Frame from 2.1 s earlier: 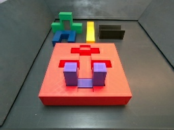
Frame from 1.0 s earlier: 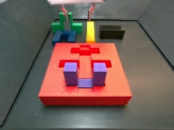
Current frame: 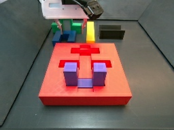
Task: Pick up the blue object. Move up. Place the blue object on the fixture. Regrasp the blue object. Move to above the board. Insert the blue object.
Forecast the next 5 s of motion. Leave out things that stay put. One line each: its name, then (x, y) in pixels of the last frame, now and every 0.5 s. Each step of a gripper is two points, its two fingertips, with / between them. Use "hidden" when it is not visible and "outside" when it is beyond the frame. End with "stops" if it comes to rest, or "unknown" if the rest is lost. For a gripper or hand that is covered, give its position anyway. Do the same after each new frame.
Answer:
blue U-shaped block: (64, 38) (64, 38) (64, 38) (64, 38) (64, 38) (63, 38) (62, 37) (61, 34) (60, 31) (62, 27) (72, 17)
gripper: (82, 33)/(63, 33) (80, 36)/(61, 36) (78, 39)/(60, 39) (79, 42)/(61, 41) (78, 44)/(61, 43) (73, 44)/(65, 44) (73, 44)/(65, 44) (72, 45)/(64, 44) (73, 44)/(65, 43) (72, 34)/(64, 34) (85, 23)/(76, 22)

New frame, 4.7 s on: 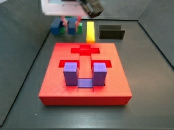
blue U-shaped block: (64, 25) (77, 11) (91, 1) (100, 0) (106, 0) (110, 1) (112, 4) (112, 11) (113, 19) (113, 25) (113, 26)
gripper: (77, 31)/(68, 30) (91, 17)/(82, 16) (105, 4)/(95, 4) outside/(104, 0) outside outside (125, 4)/(116, 4) (125, 11)/(116, 10) (125, 19)/(117, 19) (127, 24)/(119, 24) (125, 26)/(117, 26)

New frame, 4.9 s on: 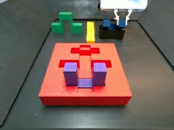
gripper: (126, 25)/(118, 25) (129, 26)/(114, 26) (133, 22)/(115, 22) (133, 22)/(115, 21) (131, 24)/(115, 23) (127, 28)/(111, 27) (130, 23)/(113, 23) (132, 23)/(114, 23) (130, 25)/(113, 25) (130, 26)/(113, 25) (125, 27)/(115, 27)

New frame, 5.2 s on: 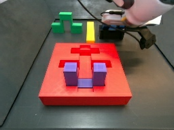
blue U-shaped block: (112, 27) (112, 27) (112, 27) (112, 27) hidden hidden hidden hidden hidden (75, 2) (84, 10)
gripper: (124, 26)/(117, 26) (124, 26)/(117, 25) (124, 26)/(117, 25) (125, 20)/(118, 19) outside outside outside outside outside outside (106, 4)/(92, 4)

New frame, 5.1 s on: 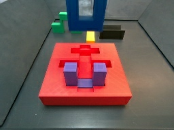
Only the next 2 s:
blue U-shaped block: (86, 11) (86, 24) (87, 32) (86, 37) (86, 42)
gripper: (106, 8)/(92, 8) (104, 21)/(91, 21) (103, 29)/(92, 29) (103, 34)/(91, 34) (101, 38)/(90, 38)

